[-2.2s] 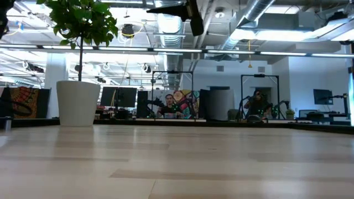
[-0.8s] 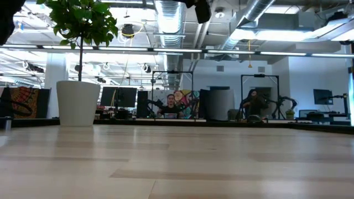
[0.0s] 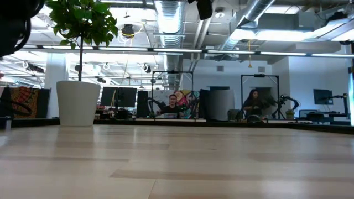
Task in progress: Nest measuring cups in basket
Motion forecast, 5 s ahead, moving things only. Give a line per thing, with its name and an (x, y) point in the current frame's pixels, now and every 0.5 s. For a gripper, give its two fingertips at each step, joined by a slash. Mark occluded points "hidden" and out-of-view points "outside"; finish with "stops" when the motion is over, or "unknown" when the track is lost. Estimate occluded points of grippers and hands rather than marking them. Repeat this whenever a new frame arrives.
robot's left gripper: outside outside outside outside (78, 4)/outside outside (105, 17)/(105, 17) (115, 41)/(115, 41) (126, 42)/(126, 42) (116, 48)/(116, 48) (122, 41)/(122, 41)
robot's right gripper: outside outside outside outside outside outside outside (234, 5)/(234, 5) (259, 26)/(259, 26) (271, 38)/(271, 38) (279, 39)/(278, 39)

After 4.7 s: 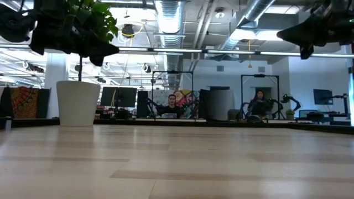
robot's left gripper: (119, 49)/(119, 49) (111, 36)/(111, 36) (95, 50)/(95, 50) (92, 53)/(92, 53) (93, 52)/(93, 52) (90, 50)/(90, 50) (86, 49)/(86, 49) (82, 50)/(82, 50) stops
robot's right gripper: (277, 34)/(277, 35) (280, 38)/(280, 38) (283, 34)/(283, 35) (290, 28)/(290, 29) (283, 38)/(283, 39) (286, 35)/(286, 35) (290, 40)/(289, 41) (290, 41)/(287, 44) stops

